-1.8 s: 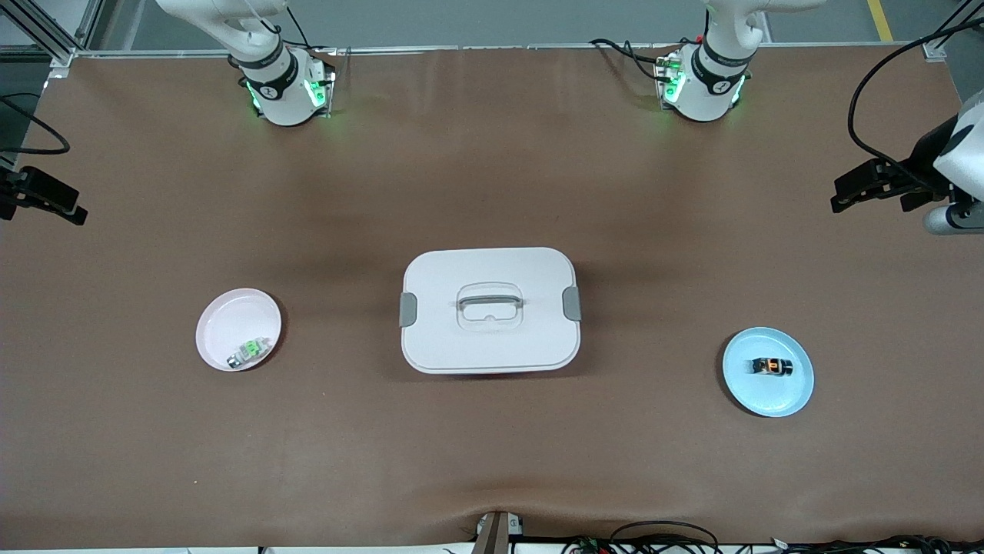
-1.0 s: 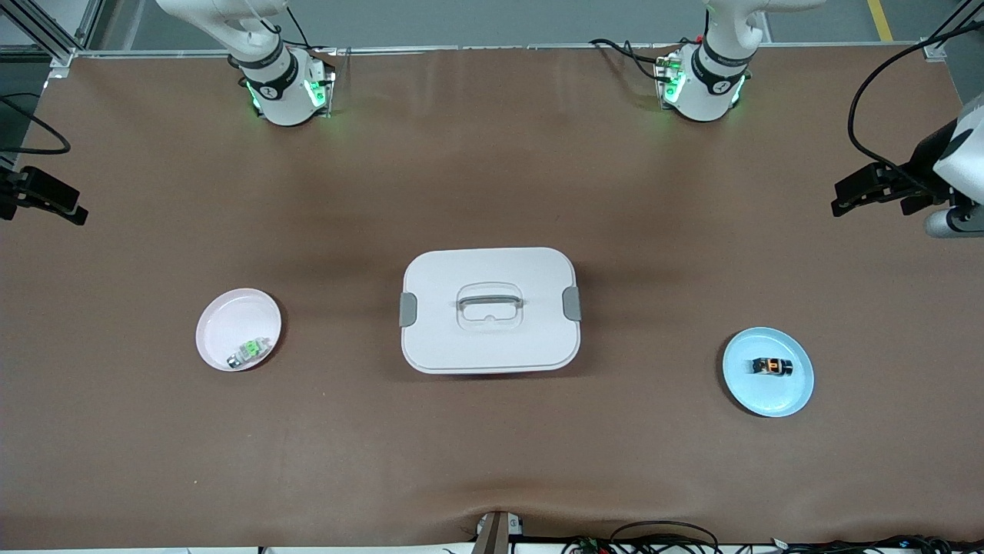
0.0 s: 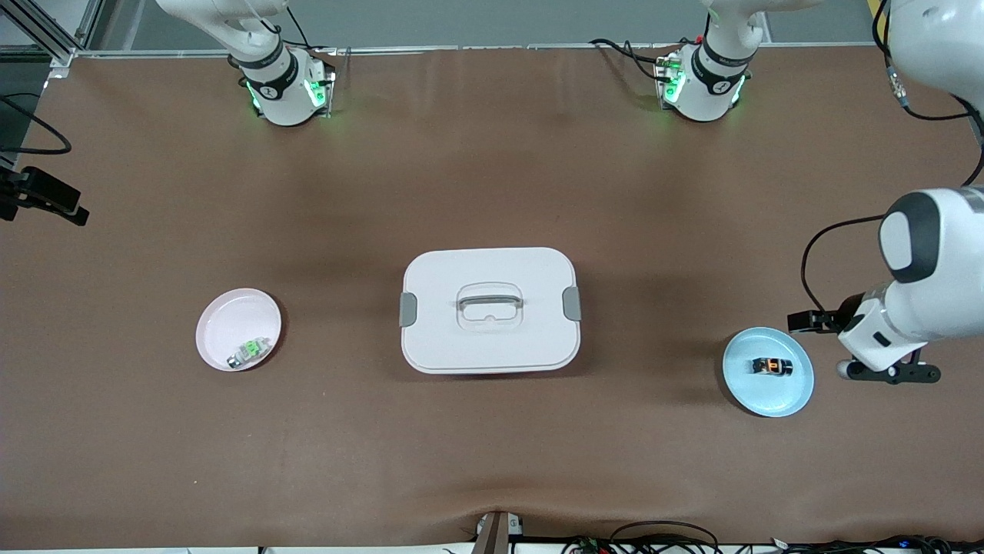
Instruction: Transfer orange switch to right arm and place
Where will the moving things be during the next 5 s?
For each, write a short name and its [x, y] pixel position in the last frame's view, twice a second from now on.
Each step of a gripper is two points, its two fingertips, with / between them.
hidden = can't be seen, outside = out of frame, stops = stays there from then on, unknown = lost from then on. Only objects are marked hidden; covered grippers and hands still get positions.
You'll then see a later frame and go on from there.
orange and black switch: [772, 366] [772, 366] [772, 366] [772, 366] [772, 366] [772, 366] [772, 366] [772, 366] [772, 366] [780, 362] [795, 348]
robot's left gripper: [792, 328]/[843, 329] [793, 348]/[841, 352] [765, 350]/[807, 353] [757, 360]/[799, 363] [752, 367]/[793, 368] [752, 370]/[793, 369] [752, 370]/[793, 370] [750, 367]/[791, 369] [750, 366]/[789, 368] [755, 367]/[786, 367] [782, 350]/[814, 345]

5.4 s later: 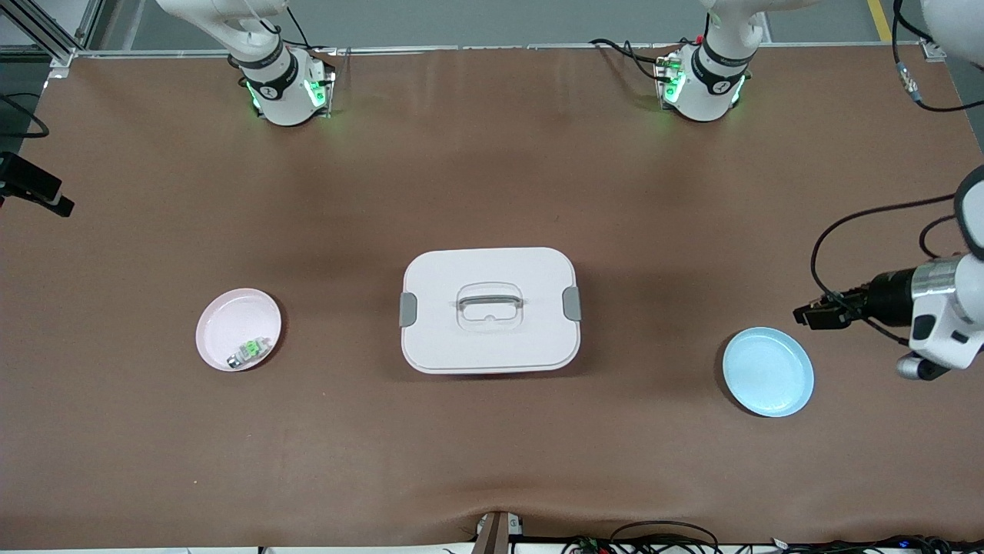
orange and black switch: [809, 314] [732, 266] [616, 217] [533, 192] [454, 178] [405, 159] stops
robot's left gripper: [797, 317]/[826, 302] [712, 274]/[733, 246] [604, 233]/[620, 196] [521, 210]/[531, 166] [434, 196]/[446, 155] [393, 174]/[408, 136] [383, 171]/[398, 134] stops
robot's right gripper: [3, 207]/[68, 211] outside/[57, 213] [9, 214]/[74, 210] [77, 203]/[129, 189] [198, 199]/[240, 179] [291, 197]/[337, 181] [318, 184]/[358, 174] [338, 132]/[377, 117] [369, 143]/[409, 132] [363, 153]/[403, 144] [367, 158]/[406, 149]

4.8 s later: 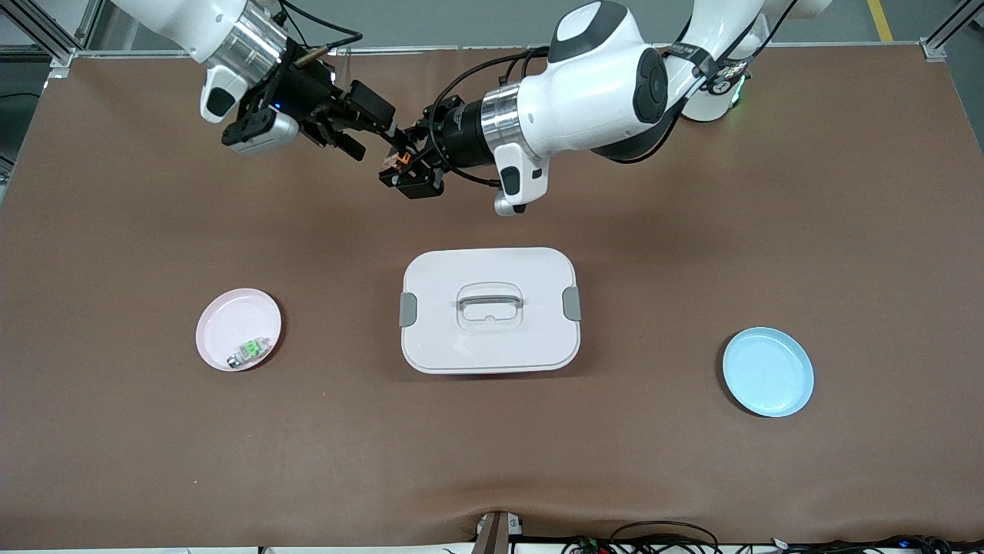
orange and black switch: [398, 157] [398, 155] [396, 152] [396, 147] [398, 145] [348, 178] [286, 219] [238, 255] [215, 285] [195, 313] [212, 319]
robot's left gripper: [384, 178]/[398, 140] [383, 178]/[398, 140] [382, 177]/[397, 139] [381, 175]/[395, 137] [382, 178]/[398, 136] [385, 184]/[404, 134] [428, 221]/[448, 175] [522, 276]/[547, 235] [660, 307]/[697, 277] [741, 318]/[782, 295] [767, 301]/[817, 296]
robot's right gripper: [365, 156]/[404, 147] [380, 166]/[420, 157] [383, 168]/[421, 160] [400, 163]/[418, 158] [401, 164]/[420, 159] [389, 171]/[410, 161] [294, 220]/[313, 204] [215, 270]/[230, 251] [184, 301]/[194, 281] [184, 325]/[193, 306] [204, 330]/[212, 312]

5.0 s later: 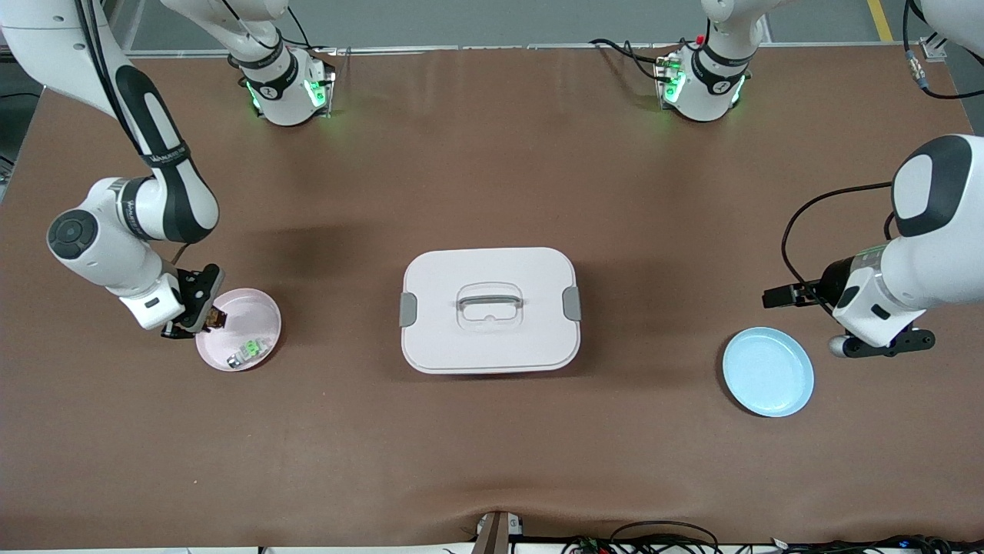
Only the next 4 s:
robot's left gripper: [767, 302]/[816, 296] [787, 282]/[839, 281] [791, 248]/[847, 246] [825, 235]/[887, 231] [825, 243]/[885, 240] [822, 242]/[882, 240] [809, 244]/[871, 243] [820, 243]/[882, 241] [822, 242]/[886, 240]
robot's right gripper: [204, 330]/[211, 312] [213, 332]/[220, 315] [222, 333]/[230, 317] [226, 332]/[233, 316] [213, 342]/[229, 305] [182, 328]/[203, 288] [138, 307]/[173, 269] [79, 275]/[131, 250] [30, 258]/[93, 257]

